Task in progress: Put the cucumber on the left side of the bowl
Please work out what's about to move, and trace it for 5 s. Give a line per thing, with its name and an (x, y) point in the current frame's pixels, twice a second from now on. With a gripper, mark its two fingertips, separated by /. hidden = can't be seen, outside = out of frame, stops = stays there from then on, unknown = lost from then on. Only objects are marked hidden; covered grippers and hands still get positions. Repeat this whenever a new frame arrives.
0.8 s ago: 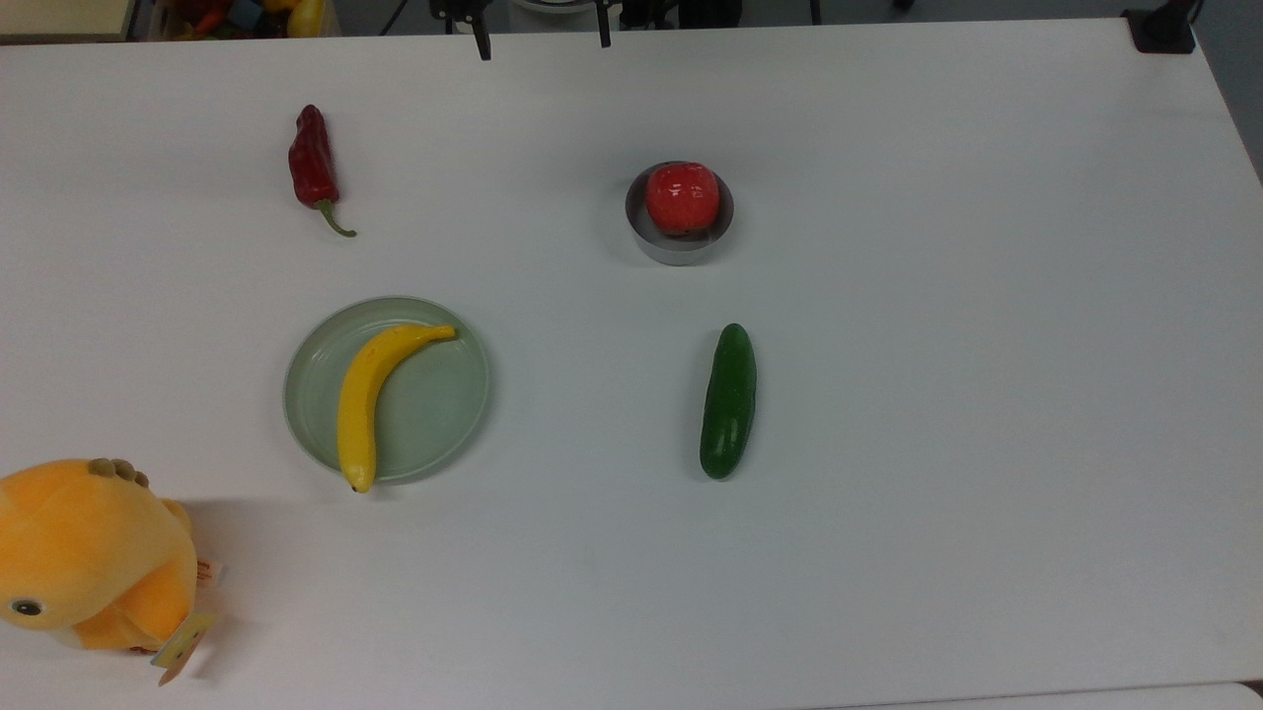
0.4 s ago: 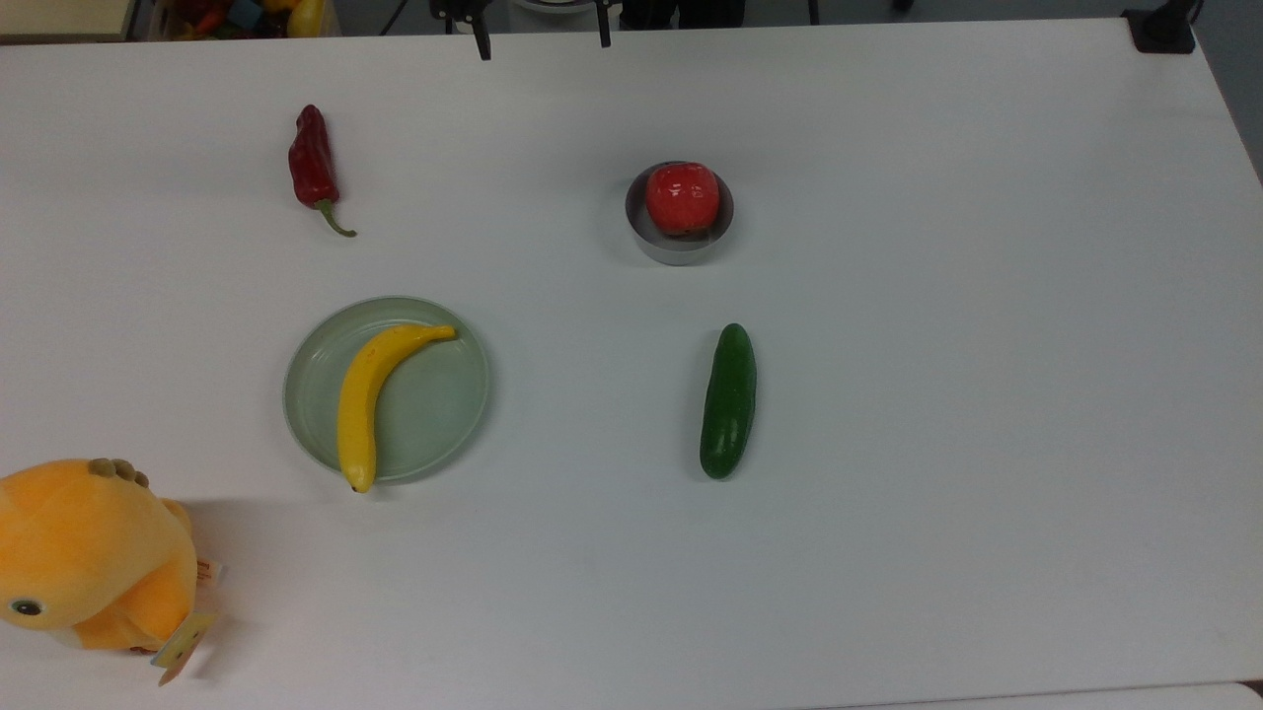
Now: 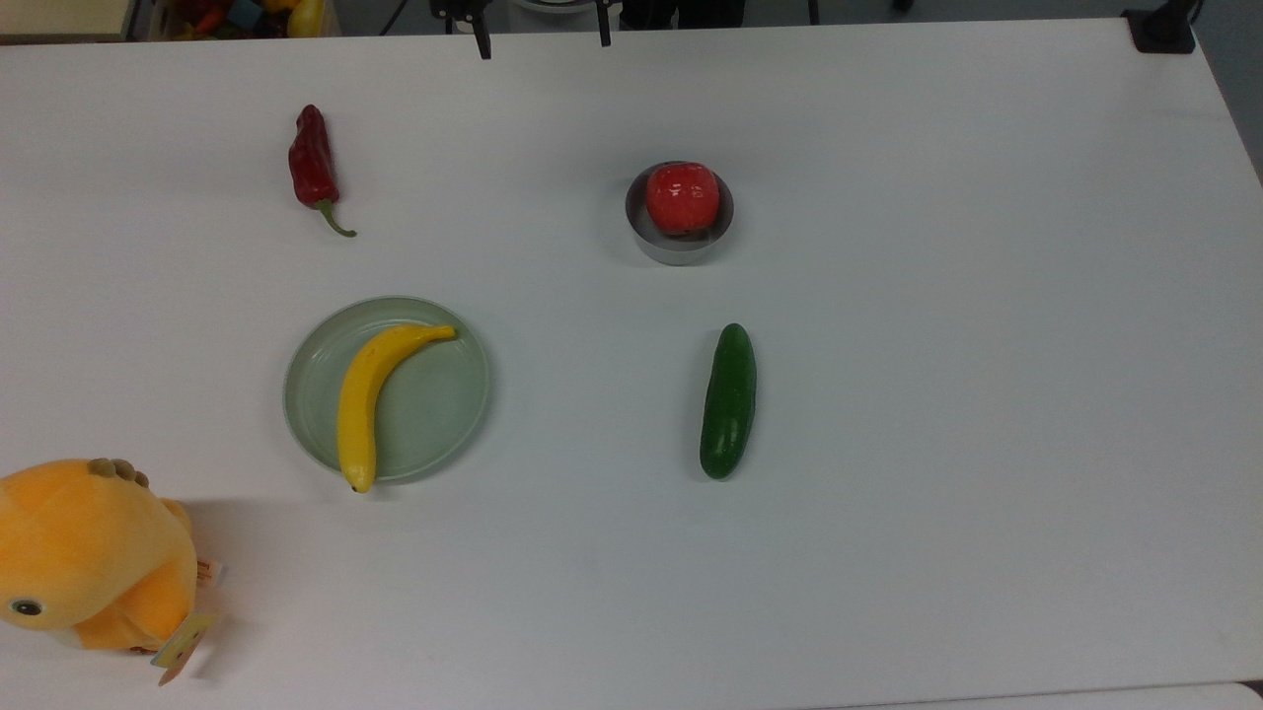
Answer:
green cucumber: (728, 400) (728, 400) (728, 400) (728, 400) (728, 400) (727, 400) (728, 402) (734, 375) (742, 286) (763, 194) (790, 148)
gripper: (489, 51)/(597, 40) (525, 113)/(632, 102) (599, 253)/(700, 253) (641, 348)/(732, 356) (665, 384)/(752, 393) (674, 389)/(761, 397) (705, 398)/(751, 400) (710, 394)/(758, 396) (705, 280)/(757, 284) (741, 171)/(789, 173) (772, 130)/(817, 128)

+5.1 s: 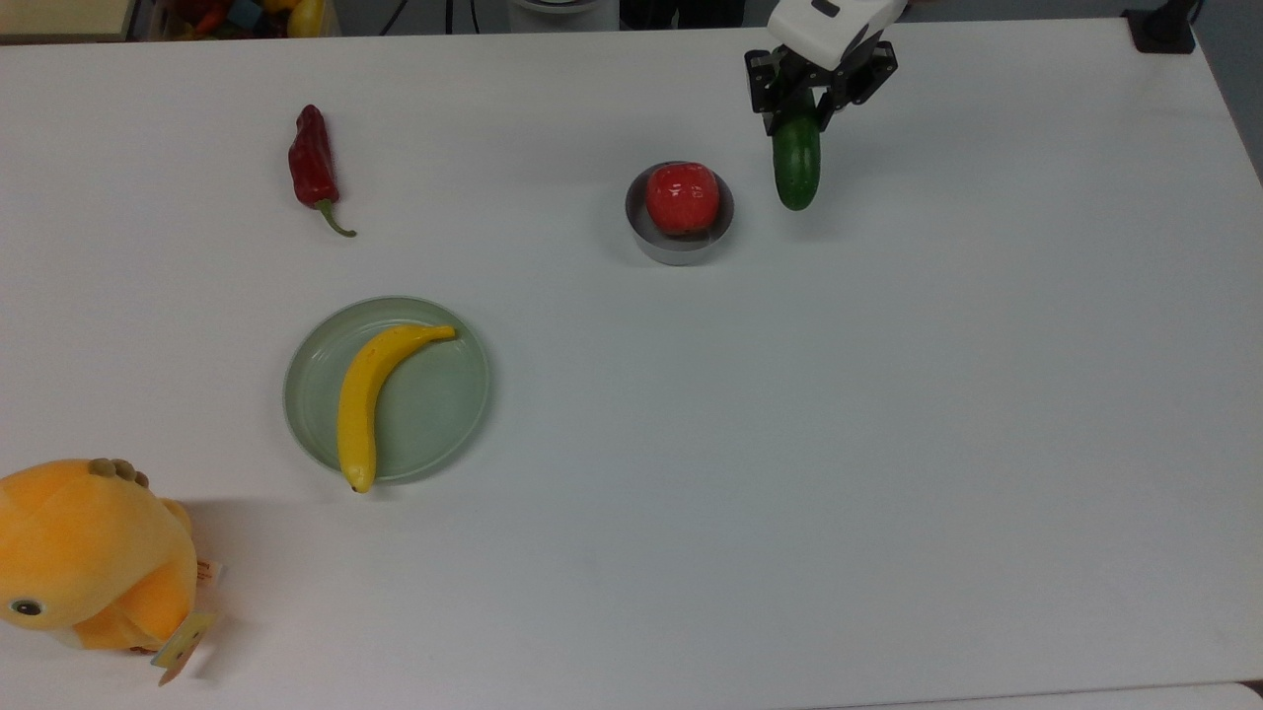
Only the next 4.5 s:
green cucumber: (795, 142) (802, 166) (791, 191) (761, 217) stops
gripper: (773, 129)/(816, 126) (781, 154)/(822, 148) (775, 185)/(816, 178) (734, 197)/(797, 191) (729, 188)/(813, 181) (705, 114)/(799, 117) (618, 4)/(727, 17) outside outside outside

